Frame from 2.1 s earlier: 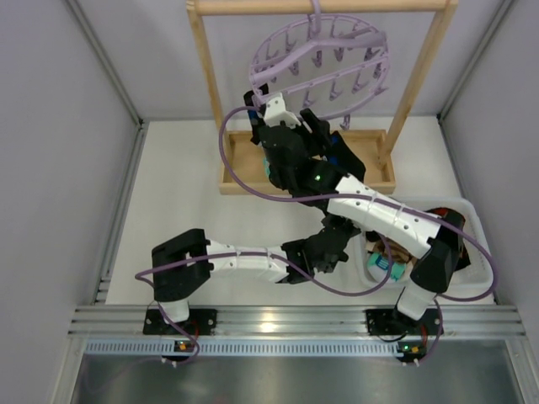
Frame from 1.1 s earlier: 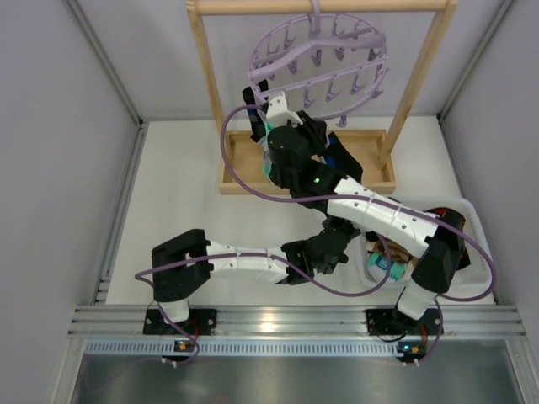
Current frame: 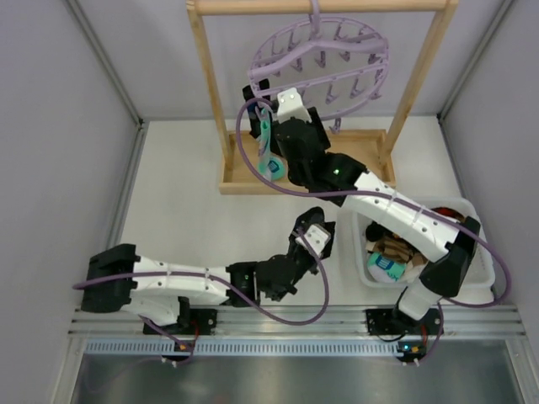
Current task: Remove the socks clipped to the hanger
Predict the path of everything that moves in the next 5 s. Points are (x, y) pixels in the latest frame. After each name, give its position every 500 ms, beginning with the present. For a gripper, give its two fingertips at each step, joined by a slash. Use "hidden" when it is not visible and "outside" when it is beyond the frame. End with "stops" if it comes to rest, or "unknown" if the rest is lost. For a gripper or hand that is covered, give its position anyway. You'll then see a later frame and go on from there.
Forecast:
black sock with blue patch: (320, 229) (337, 244) (388, 247) (434, 258) (445, 262) (445, 262) (445, 262) hidden (445, 262) stops
mint green sock: (269, 151) (270, 154) (270, 154) (271, 154) (271, 154) (270, 154) (271, 154) (276, 154) (301, 161) (320, 171) (315, 170)
black sock with white lettering: (269, 130) (270, 132) (270, 132) (270, 132) (270, 132) (270, 132) (270, 132) (270, 133) (271, 140) (285, 155) (269, 159)
robot's left gripper: (326, 235)/(327, 235) (337, 245)/(337, 245) (405, 232)/(406, 233) (409, 246)/(425, 273) (349, 217)/(374, 240) (256, 198)/(288, 206) (242, 177)/(271, 182) (271, 163)/(271, 163) (318, 179)/(318, 179) (325, 195)/(326, 195) (318, 197)/(318, 197)
robot's right gripper: (299, 132)/(317, 125) (322, 148)/(362, 136) (384, 154)/(429, 150) (406, 159)/(452, 160) (397, 158)/(443, 158) (358, 169)/(398, 166) (325, 191)/(359, 179) (325, 192)/(357, 179) (336, 142)/(374, 134) (294, 145)/(322, 131) (296, 144)/(321, 131)

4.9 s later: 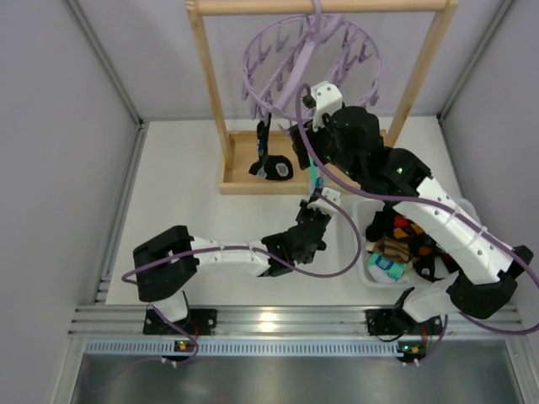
mint green sock: (315, 170) (316, 170) (317, 170) (314, 172) (296, 191) (326, 206) (383, 214) (419, 258) (417, 258) (412, 252) (412, 252)
robot's left gripper: (318, 197)/(318, 197) (319, 197)/(319, 198) (320, 199)/(320, 199) (317, 202)/(317, 202) (302, 207)/(302, 207) (335, 213)/(335, 214) (412, 216)/(412, 216) (427, 265)/(427, 265) (397, 248)/(416, 267) (370, 223)/(393, 244) (276, 196)/(305, 206)
robot's right gripper: (295, 145)/(320, 131) (300, 137)/(322, 126) (298, 135)/(314, 127) (302, 132)/(308, 129) (293, 137)/(315, 128) (359, 158)/(394, 150) (421, 175)/(460, 175) (422, 181)/(461, 182) (415, 182)/(454, 182) (409, 181)/(448, 181) (385, 181)/(423, 177)

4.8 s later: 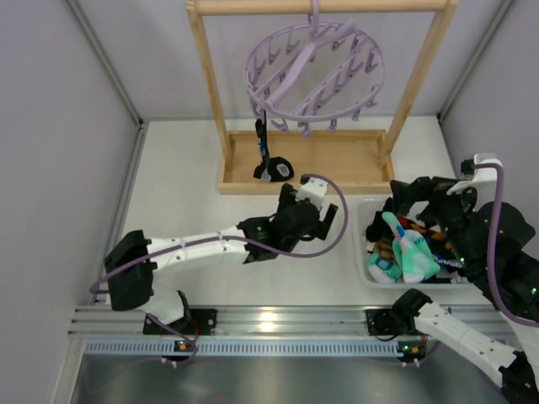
purple round clip hanger: (315, 72) (316, 72) (316, 72) (312, 74) (319, 73) (308, 73) (311, 71) (315, 68) (303, 69) (300, 70) (311, 74)
black sock with white lettering: (270, 159) (270, 159) (270, 159) (269, 157) (306, 167) (318, 173) (318, 175) (317, 175) (317, 175) (312, 197) (318, 216)
robot's left gripper: (297, 203)/(327, 217) (241, 189)/(268, 198) (253, 167)/(268, 172) (269, 162)/(269, 162) (319, 181)/(319, 181) (322, 191)/(323, 191) (319, 195)/(319, 195) (321, 197)/(321, 198) (323, 199)/(324, 200) (320, 208)/(321, 208) (316, 218)/(317, 219)
robot's right gripper: (393, 179)/(433, 176) (371, 180)/(408, 173) (358, 185)/(392, 174) (349, 183)/(382, 171) (334, 145)/(365, 133) (312, 145)/(335, 135) (308, 144)/(329, 133) (300, 137)/(316, 129) (300, 131)/(310, 127) (303, 128)/(309, 126) (306, 145)/(336, 133)

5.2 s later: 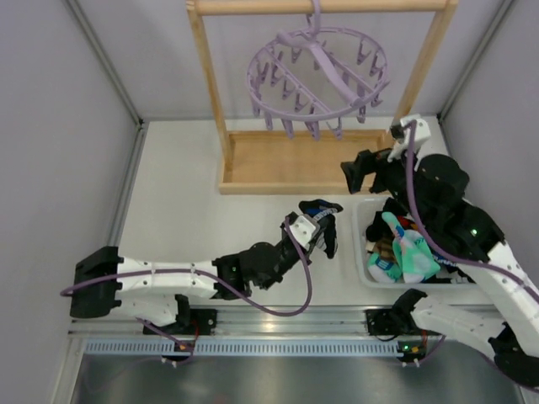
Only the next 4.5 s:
purple round clip hanger: (318, 77) (306, 73) (311, 73) stops
mint green sock: (412, 252) (414, 254) (412, 260) (407, 258) (402, 253) (399, 250) (396, 247) stops
black sock with white lettering: (323, 223) (400, 207) (414, 236) (407, 251) stops
robot's left gripper: (324, 226)/(325, 226) (407, 213)/(407, 213) (431, 236)/(431, 236) (407, 261)/(408, 262) (391, 246)/(410, 269) (378, 230)/(401, 251) (285, 199)/(314, 208) (182, 196)/(213, 187) (138, 208)/(173, 199) (137, 218)/(173, 211)
robot's right gripper: (343, 162)/(378, 151) (412, 183)/(452, 182) (438, 204)/(482, 208) (413, 195)/(452, 195) (418, 191)/(459, 191) (402, 182)/(444, 183) (371, 167)/(411, 163) (376, 194)/(411, 194) (397, 203)/(435, 202) (411, 211)/(451, 213)

